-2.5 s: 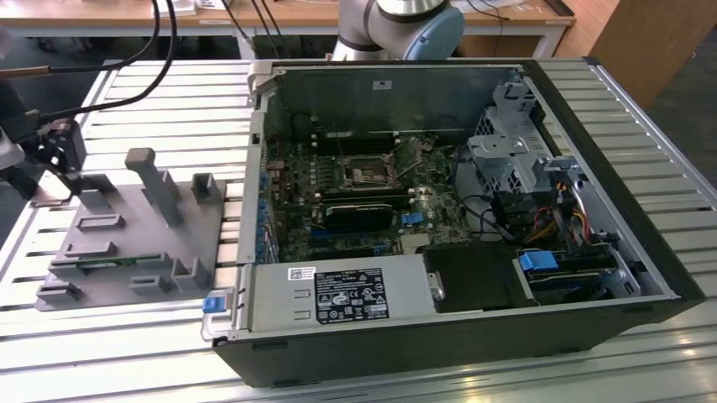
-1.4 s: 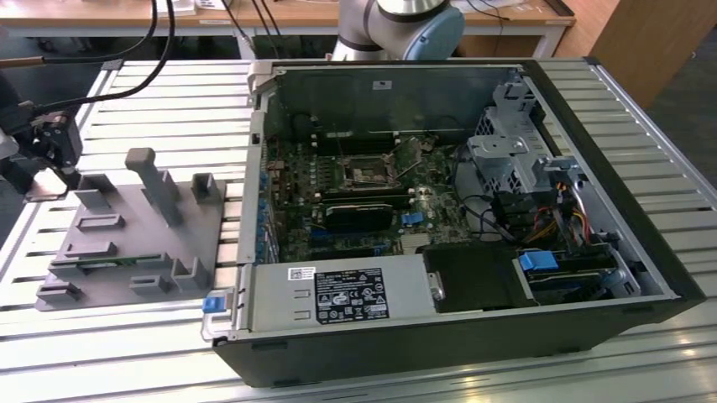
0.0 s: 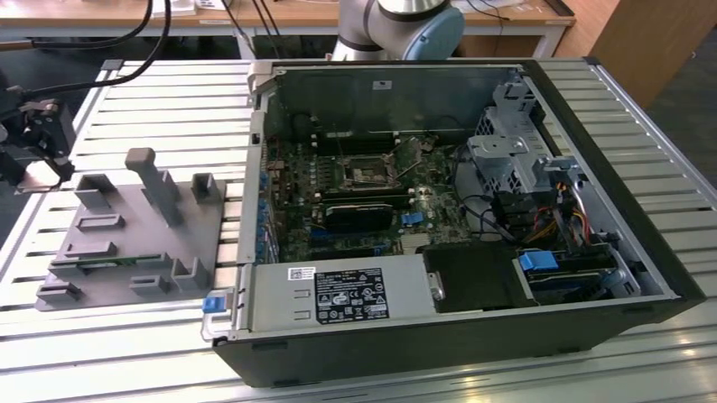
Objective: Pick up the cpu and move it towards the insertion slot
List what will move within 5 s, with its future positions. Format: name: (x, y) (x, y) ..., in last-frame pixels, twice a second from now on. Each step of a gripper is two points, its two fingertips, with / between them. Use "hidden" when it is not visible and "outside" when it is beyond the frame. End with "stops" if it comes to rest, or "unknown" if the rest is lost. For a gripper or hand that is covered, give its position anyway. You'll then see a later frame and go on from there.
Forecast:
square silver CPU: (39, 177) (36, 174) (33, 172) (31, 170) (29, 168) (26, 166) (24, 164) (22, 161) (20, 159) (18, 156) (15, 154)
gripper: (64, 175)/(22, 178) (62, 172)/(20, 175) (60, 169)/(17, 173) (58, 167)/(16, 171) (57, 166)/(14, 169) (55, 163)/(12, 167) (53, 161)/(10, 164) (51, 159)/(7, 162) (49, 156)/(4, 159) (47, 153)/(2, 157) (44, 150)/outside

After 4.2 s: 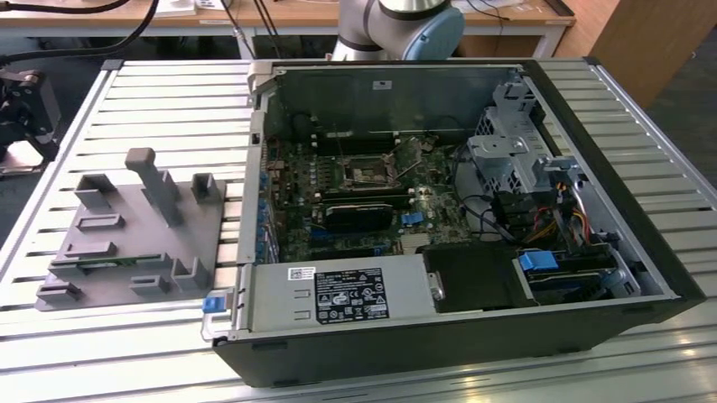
square silver CPU: (19, 158) (17, 155) (14, 153) (12, 149) (10, 146) (7, 141) (5, 137) (3, 132) (1, 125) (0, 119) (0, 114)
gripper: (48, 155)/(3, 158) (46, 152)/(1, 156) (43, 150)/outside (41, 147)/outside (39, 144)/outside (37, 141)/outside (32, 136)/outside (27, 130)/outside (22, 123)/outside (15, 114)/outside (15, 111)/outside

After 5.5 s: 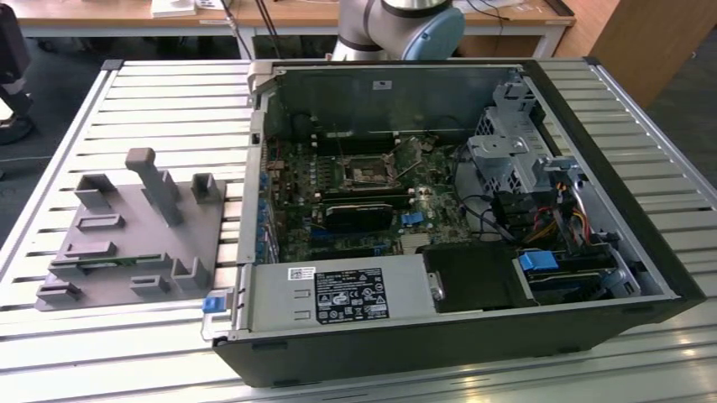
square silver CPU: (0, 111) (2, 109) (5, 109) (9, 109) (21, 109) (33, 108) (45, 108) (54, 107) (62, 107) (71, 107) (80, 107)
gripper: (19, 109)/outside (25, 108)/outside (32, 107)/outside (38, 106)/outside (52, 106)/(2, 109) (62, 106)/(12, 109) (77, 105)/(28, 108) (85, 105)/(36, 108) (92, 105)/(43, 108) (101, 105)/(52, 108) (108, 105)/(60, 107)

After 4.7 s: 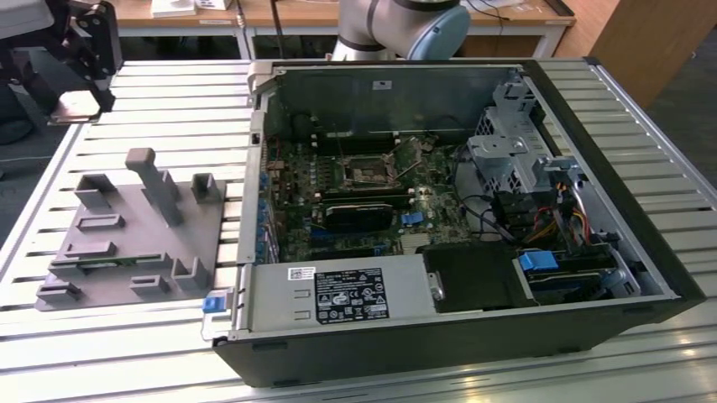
square silver CPU: (75, 107) (83, 107) (89, 106) (94, 106) (99, 106) (104, 106) (111, 106) (117, 105) (122, 105) (128, 105) (133, 105)
gripper: (104, 105)/(56, 107) (111, 104)/(63, 107) (117, 104)/(69, 107) (121, 104)/(73, 107) (125, 104)/(78, 107) (132, 104)/(84, 107) (138, 104)/(90, 106) (144, 104)/(97, 106) (150, 103)/(103, 106) (156, 103)/(109, 106) (161, 103)/(114, 106)

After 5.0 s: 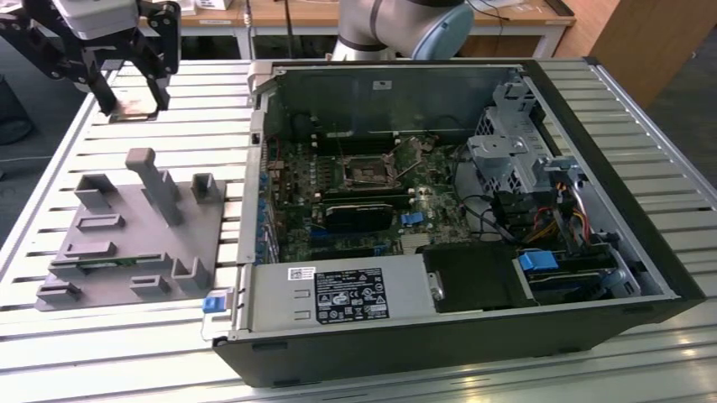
square silver CPU: (133, 105) (140, 105) (147, 105) (152, 105) (158, 105) (165, 105) (173, 105) (180, 104) (187, 104) (193, 104) (198, 103)
gripper: (161, 103)/(114, 106) (166, 103)/(120, 106) (173, 103)/(126, 105) (179, 103)/(133, 105) (185, 103)/(139, 105) (191, 102)/(145, 105) (197, 102)/(152, 105) (204, 102)/(159, 105) (211, 102)/(166, 104) (218, 102)/(173, 104) (224, 102)/(179, 104)

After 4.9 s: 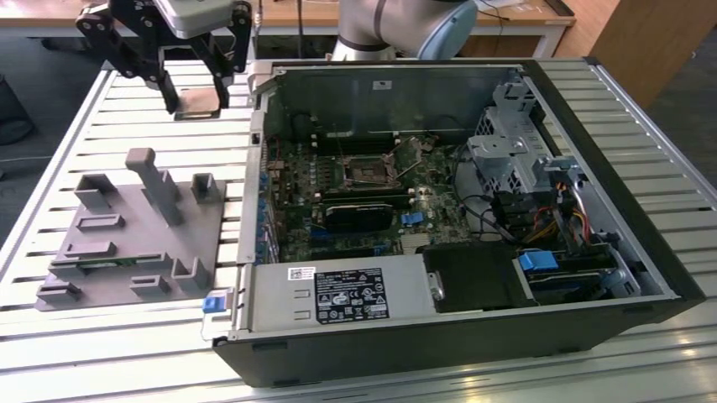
square silver CPU: (197, 103) (203, 103) (210, 103) (218, 103) (226, 102) (233, 102) (241, 102) (249, 101) (257, 100) (264, 98) (271, 97)
gripper: (222, 102)/(178, 104) (228, 101)/(184, 104) (234, 101)/(190, 104) (239, 101)/(195, 104) (248, 101)/(204, 103) (257, 101)/(213, 103) (264, 100)/(221, 103) (272, 100)/(229, 102) (279, 99)/(236, 102) (286, 98)/(244, 100) (293, 97)/(251, 99)

